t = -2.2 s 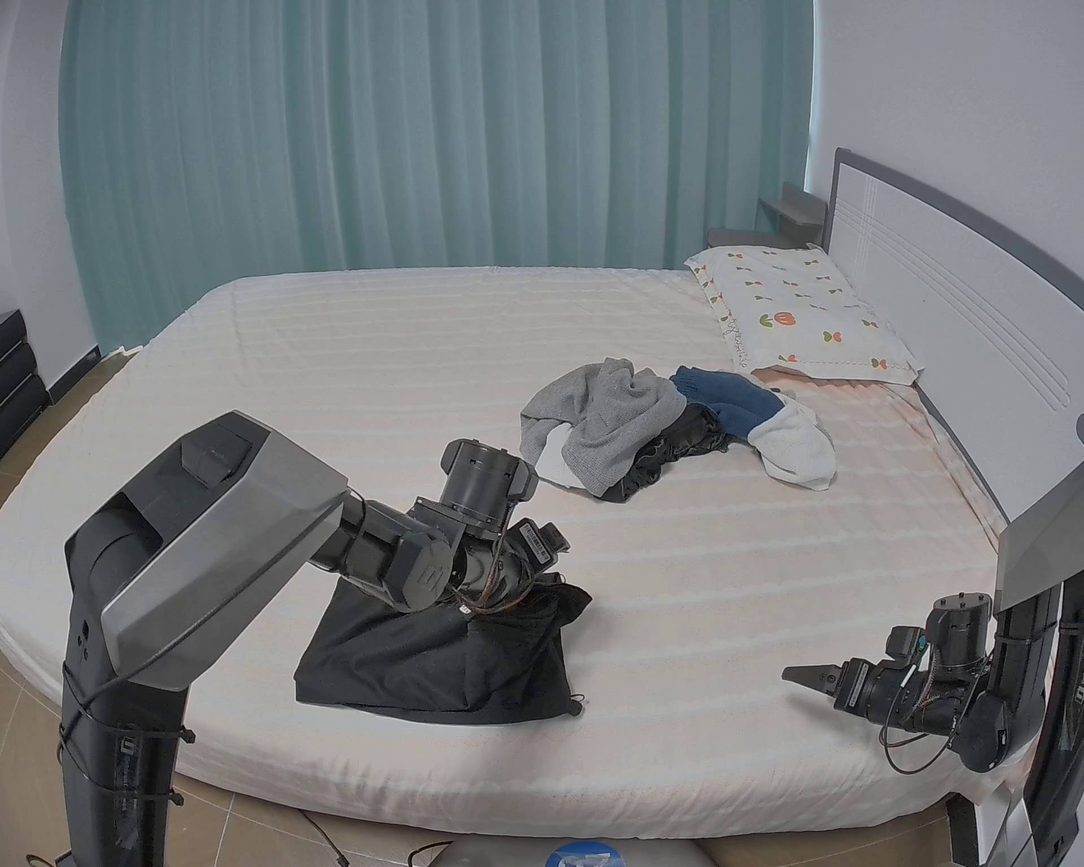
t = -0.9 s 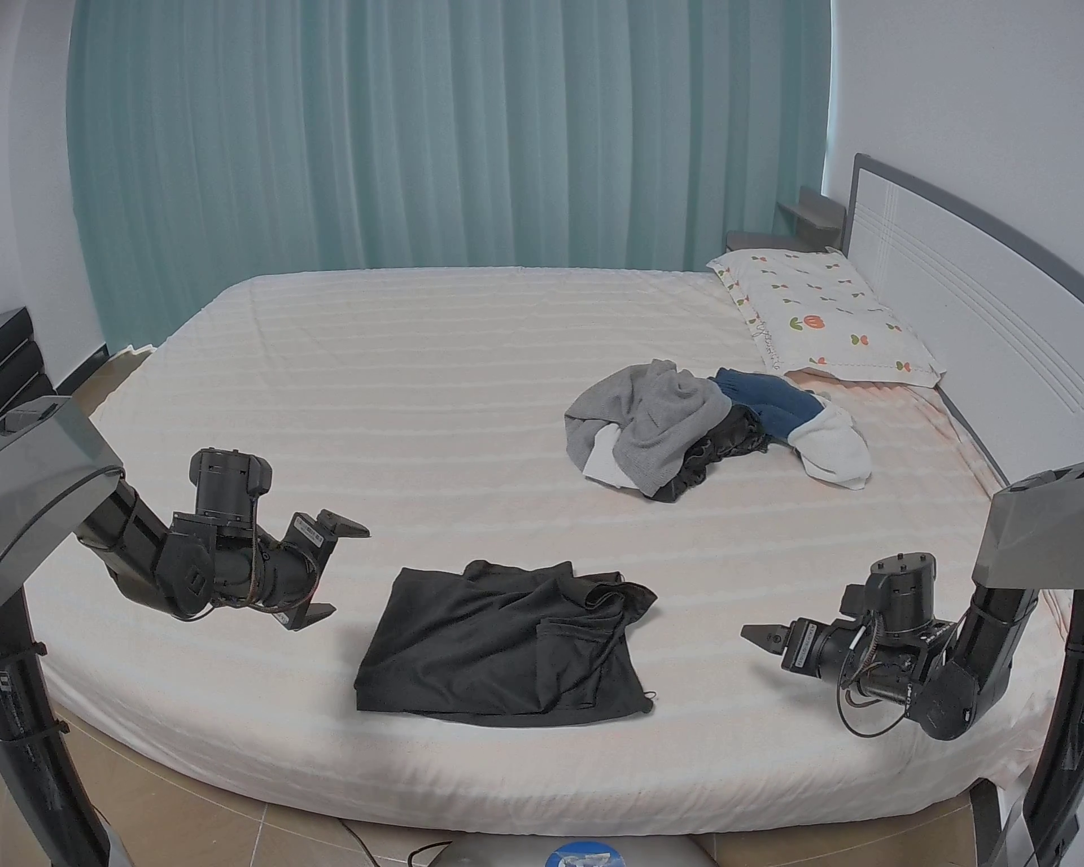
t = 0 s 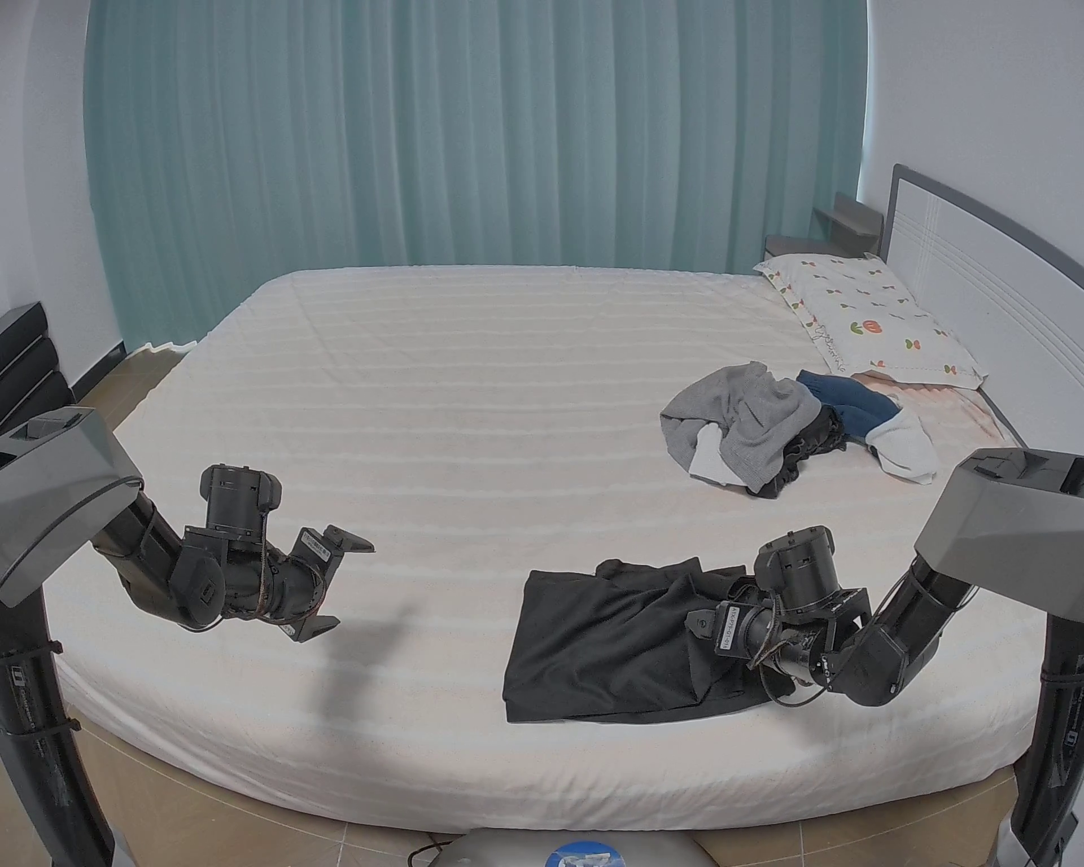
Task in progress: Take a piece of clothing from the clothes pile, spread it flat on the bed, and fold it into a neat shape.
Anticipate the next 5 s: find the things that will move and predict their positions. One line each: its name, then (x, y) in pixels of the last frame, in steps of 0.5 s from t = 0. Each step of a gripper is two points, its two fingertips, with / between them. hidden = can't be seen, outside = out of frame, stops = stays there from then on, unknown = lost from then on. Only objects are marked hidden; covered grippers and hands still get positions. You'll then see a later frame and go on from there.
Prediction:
black trousers: (644, 645) (649, 654) (650, 654) (652, 654) (653, 665) (654, 684) stops
robot's right gripper: (699, 607)/(771, 619) (714, 630)/(787, 636) (785, 662)/(854, 669) (789, 602)/(851, 622) (714, 584)/(771, 614) (704, 599)/(760, 629) (760, 593)/(763, 596) (743, 568)/(787, 608) (745, 568)/(780, 598) (778, 581)/(781, 583) (763, 575)/(802, 613)

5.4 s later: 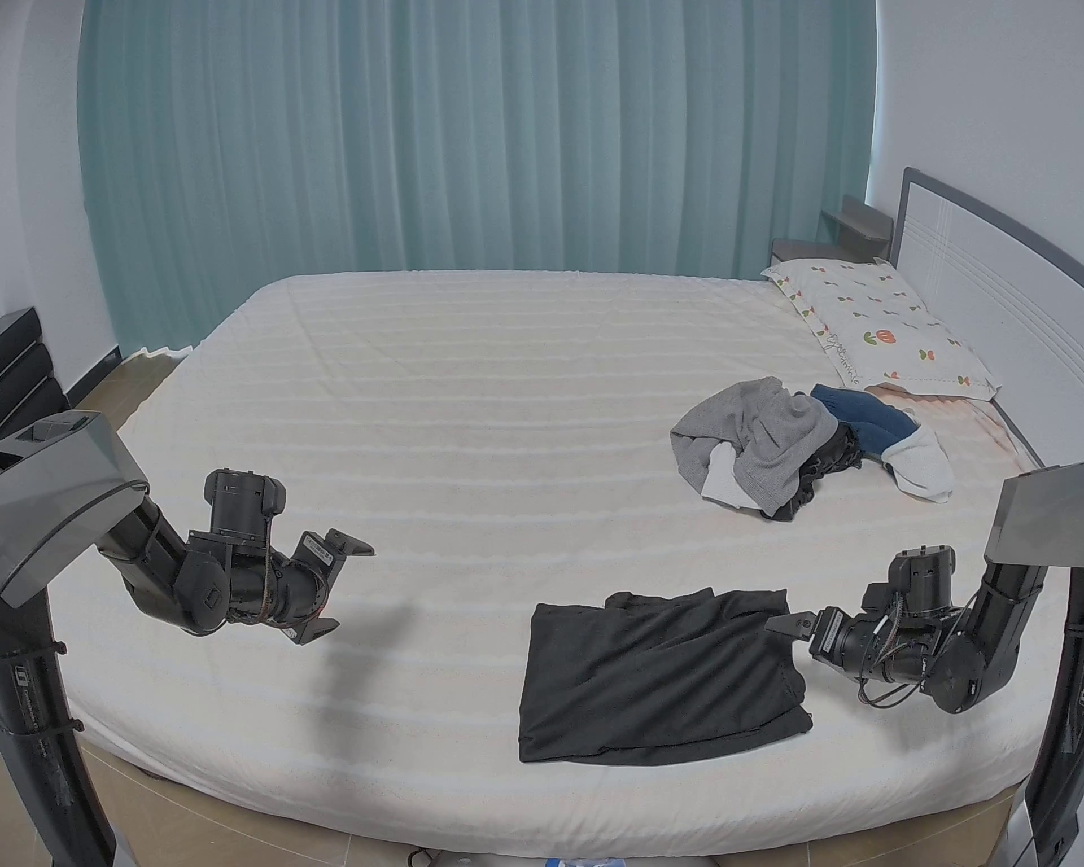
black trousers: (661, 677) (660, 665) (660, 655) stops
robot's right gripper: (770, 620)/(815, 648) (757, 632)/(804, 657) (793, 652)/(796, 653) (813, 683)/(815, 683) (791, 660)/(842, 676) (772, 577)/(819, 601) (774, 568)/(779, 571) (791, 565)/(793, 567) (779, 561)/(819, 597) (785, 652)/(831, 678) (805, 700)/(812, 703)

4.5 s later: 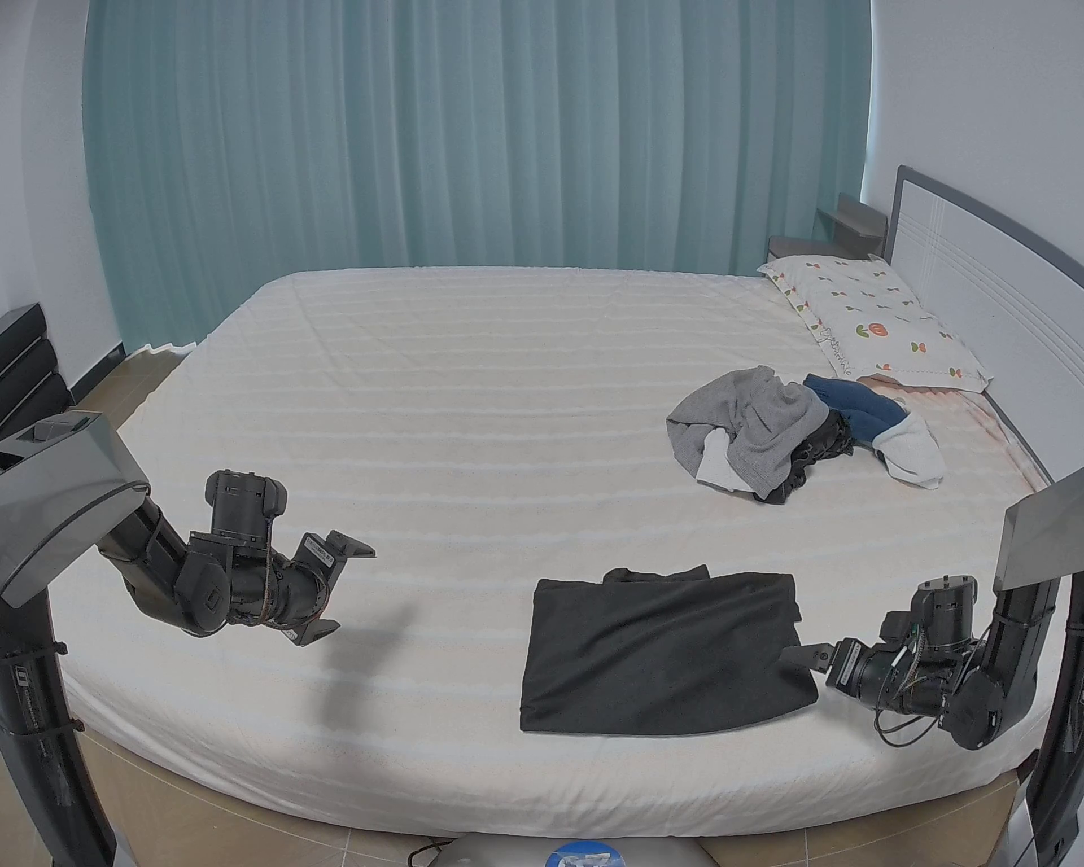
robot's left gripper: (338, 624)/(372, 556) (338, 623)/(372, 555) (339, 623)/(373, 555) (338, 623)/(372, 555) (338, 623)/(372, 555) (338, 624)/(372, 556) (338, 624)/(372, 556) (338, 624)/(372, 556) (339, 625)/(373, 557) (342, 622)/(377, 554) (367, 623)/(403, 553)
robot's right gripper: (785, 652)/(831, 678) (805, 700)/(812, 703) (814, 694)/(817, 696) (786, 668)/(835, 691) (775, 655)/(822, 682) (799, 694)/(802, 696) (809, 703)/(814, 705) (799, 638)/(846, 666) (811, 632)/(855, 665) stops

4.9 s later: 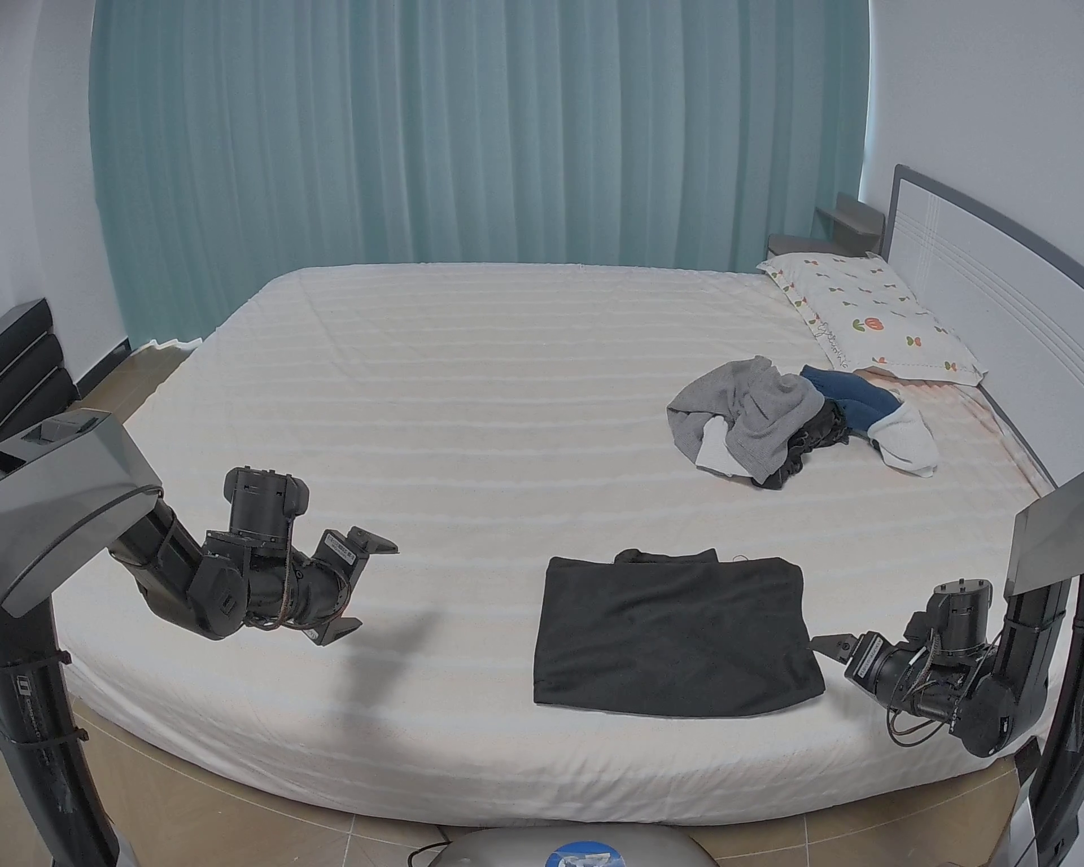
black trousers: (674, 637) (618, 640) (544, 643) stops
robot's left gripper: (364, 623)/(399, 553) (375, 625)/(412, 556) (374, 613)/(422, 556) (405, 577)/(458, 536) (431, 561)/(433, 559) (418, 560)/(421, 557) (399, 586)/(446, 542) (383, 623)/(439, 594) (399, 622)/(446, 598) (415, 617)/(418, 616) (408, 616)/(412, 615)

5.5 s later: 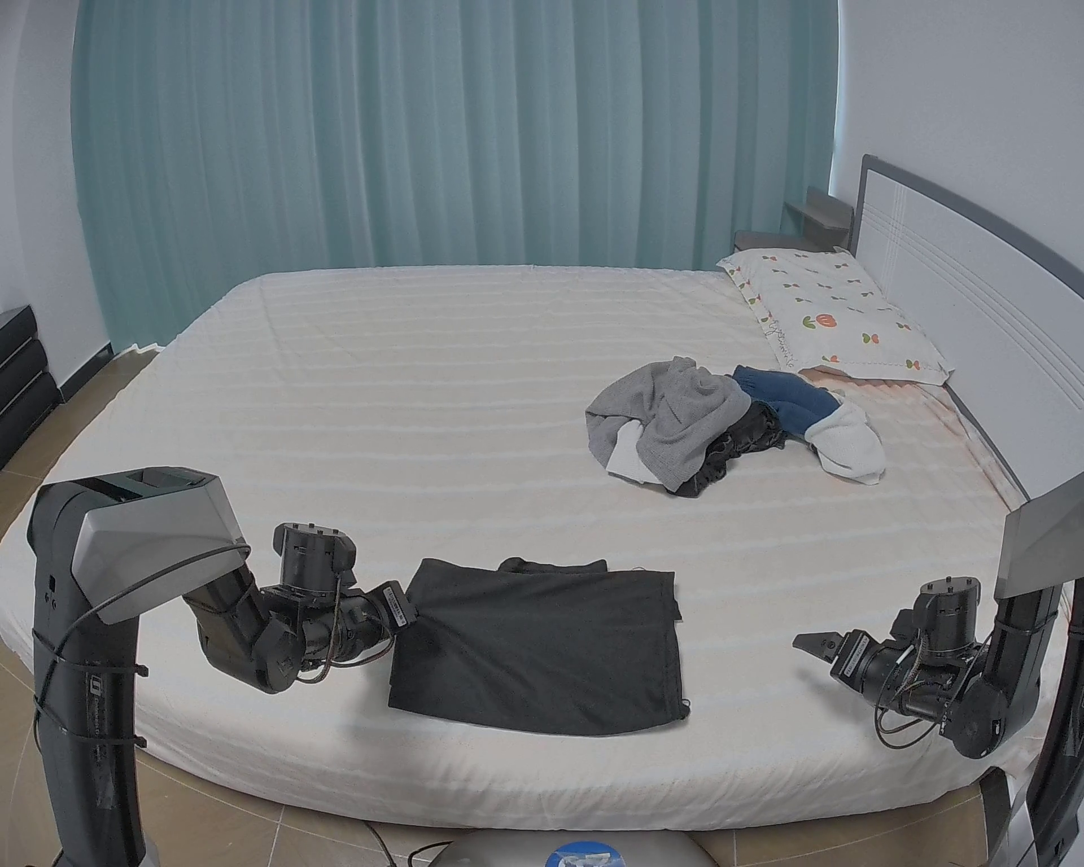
black trousers: (540, 647) (535, 651) (533, 655) (534, 658) (536, 663) stops
robot's left gripper: (406, 611)/(409, 610) (395, 620)/(398, 618) (394, 622)/(397, 619) (394, 623)/(397, 621) (396, 629)/(399, 627) (369, 654)/(421, 611) (345, 635)/(396, 588) (317, 586)/(369, 537) (248, 527)/(313, 486) (165, 506)/(235, 470) (71, 516)/(138, 485)
robot's right gripper: (798, 632)/(843, 667) (771, 618)/(819, 651) (747, 612)/(798, 642) (729, 611)/(783, 641) (715, 613)/(771, 641) (715, 613)/(770, 641) (751, 610)/(806, 639) (841, 577)/(899, 599) (903, 577)/(962, 591) (978, 611)/(1032, 612) (1036, 650)/outside

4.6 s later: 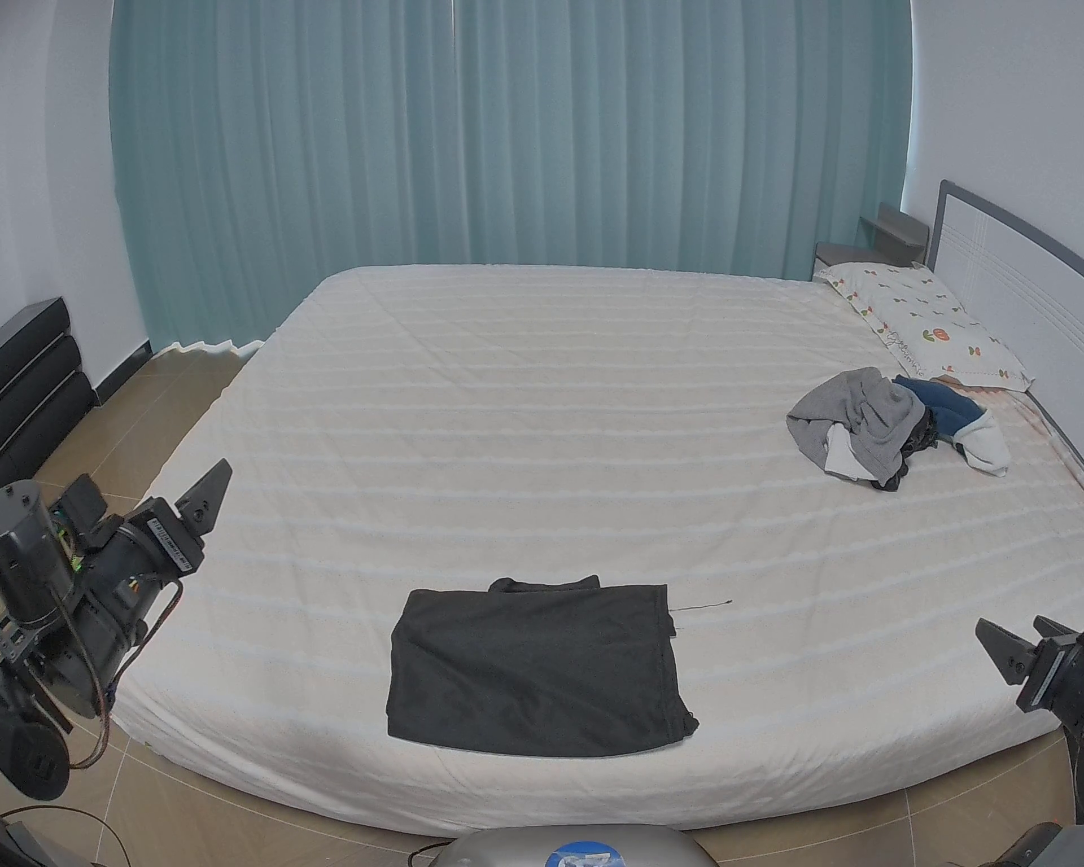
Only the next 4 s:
robot's left gripper: (143, 506)/(213, 470) (61, 524)/(127, 493) (33, 605)/(96, 592) outside/(37, 625) outside outside/(13, 670) (32, 708)/(106, 745) (34, 713)/(101, 740) (55, 723)/(133, 768)
robot's right gripper: (992, 619)/(1046, 619) (1036, 671)/outside (1040, 717)/outside (1044, 719)/outside (1038, 709)/outside (1013, 734)/(1073, 691) stops

